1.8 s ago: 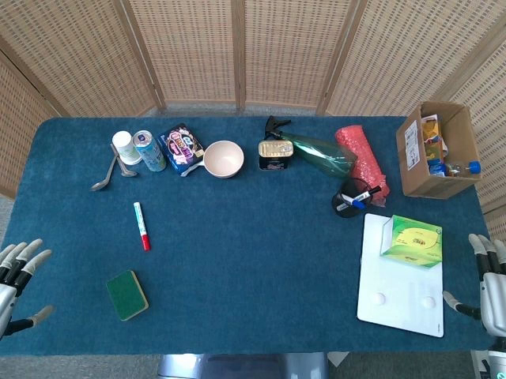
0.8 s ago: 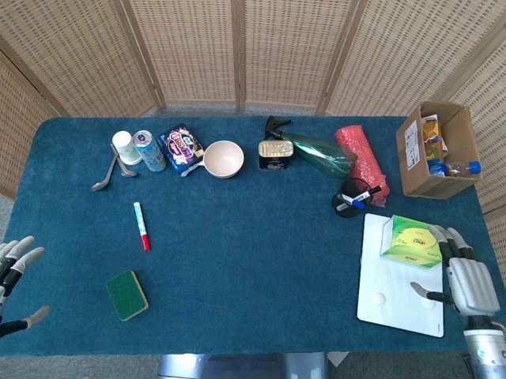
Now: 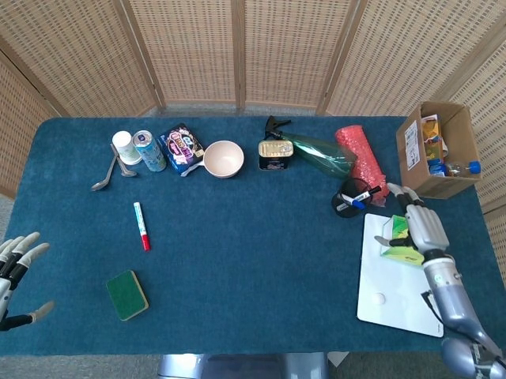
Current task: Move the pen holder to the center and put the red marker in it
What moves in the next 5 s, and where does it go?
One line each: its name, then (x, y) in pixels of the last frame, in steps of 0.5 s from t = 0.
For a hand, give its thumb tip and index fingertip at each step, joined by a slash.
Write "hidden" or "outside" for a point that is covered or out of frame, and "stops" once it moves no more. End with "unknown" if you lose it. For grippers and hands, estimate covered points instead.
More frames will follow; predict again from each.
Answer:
black mesh pen holder: (352, 197) (352, 197) (352, 197) (351, 197) (338, 199) (276, 226) (221, 248) (208, 244) stops
right robot hand: (376, 237)/(388, 184) (362, 221)/(372, 170) (353, 212)/(360, 164) (350, 212)/(356, 175) (339, 215)/(343, 176) (281, 243)/(274, 204) (229, 266)/(214, 225) (218, 261)/(203, 221) (219, 263)/(200, 215) (236, 254)/(215, 200) (340, 227)/(339, 170)

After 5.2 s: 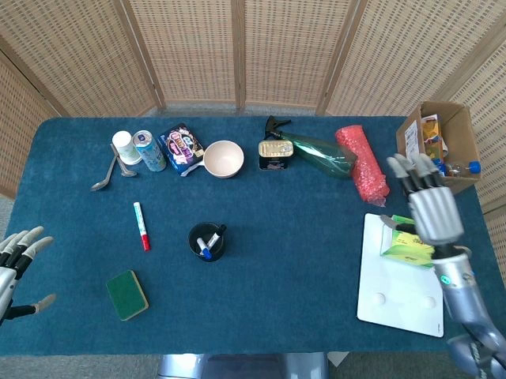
left robot hand: (55, 295)/(52, 238) (53, 277)/(55, 223) (58, 263)/(66, 216) (88, 246)/(101, 207) (119, 244)/(138, 217) (139, 232)/(153, 219) (140, 231)/(151, 222) (139, 230)/(148, 223) (144, 231)/(153, 224) (148, 231)/(159, 224) (150, 233)/(161, 226)
right robot hand: (381, 216)/(389, 159) (414, 253)/(430, 197) (426, 272)/(444, 218) (429, 273)/(451, 218) stops

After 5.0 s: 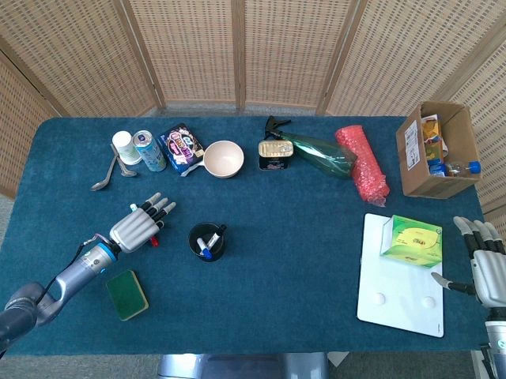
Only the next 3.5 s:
red-capped marker: (145, 225) (145, 224) (151, 217) (169, 232) (198, 245) (202, 246) (209, 241) (209, 241)
left robot hand: (150, 233)/(161, 226) (150, 231)/(160, 223) (153, 226)/(161, 213) (168, 242)/(173, 230) (196, 254)/(199, 241) (200, 255)/(203, 242) (194, 246)/(206, 212) (123, 240)/(132, 206)

